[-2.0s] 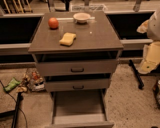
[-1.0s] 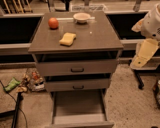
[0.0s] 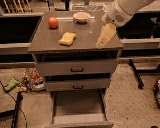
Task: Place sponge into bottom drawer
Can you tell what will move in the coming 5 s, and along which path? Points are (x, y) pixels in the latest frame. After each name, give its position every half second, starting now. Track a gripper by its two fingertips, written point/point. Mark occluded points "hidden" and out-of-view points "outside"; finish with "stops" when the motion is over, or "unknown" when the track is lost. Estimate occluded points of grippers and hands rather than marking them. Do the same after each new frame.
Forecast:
yellow sponge: (68, 39) (68, 39) (68, 39) (68, 39) (68, 39) (68, 39) (68, 39) (67, 39) (69, 38) (73, 37) (77, 37)
robot gripper: (98, 47)/(102, 19) (89, 44)/(95, 20) (80, 41)/(87, 21) (76, 43)/(84, 24) (70, 45)/(79, 27) (65, 45)/(74, 28) (62, 46)/(71, 30) (63, 46)/(69, 34) (67, 46)/(70, 34) (71, 45)/(75, 33) (76, 46)/(79, 33)

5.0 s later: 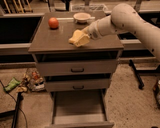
yellow sponge: (77, 37) (79, 46) (85, 60) (90, 71) (92, 76) (87, 86) (82, 99) (79, 102) (76, 104) (73, 107) (69, 110)
robot gripper: (76, 46)/(79, 33) (79, 54)/(81, 41) (86, 68)/(86, 54) (91, 79)/(90, 64) (92, 84)/(91, 69) (88, 95)/(86, 80) (82, 107)/(81, 93) (79, 110)/(78, 96) (76, 112)/(75, 99) (73, 115)/(72, 102) (70, 117)/(69, 106)

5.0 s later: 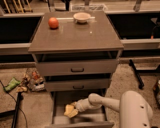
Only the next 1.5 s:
robot gripper: (70, 117)/(69, 106) (68, 117)/(69, 106) (69, 117)/(71, 105) (70, 117)/(74, 103)

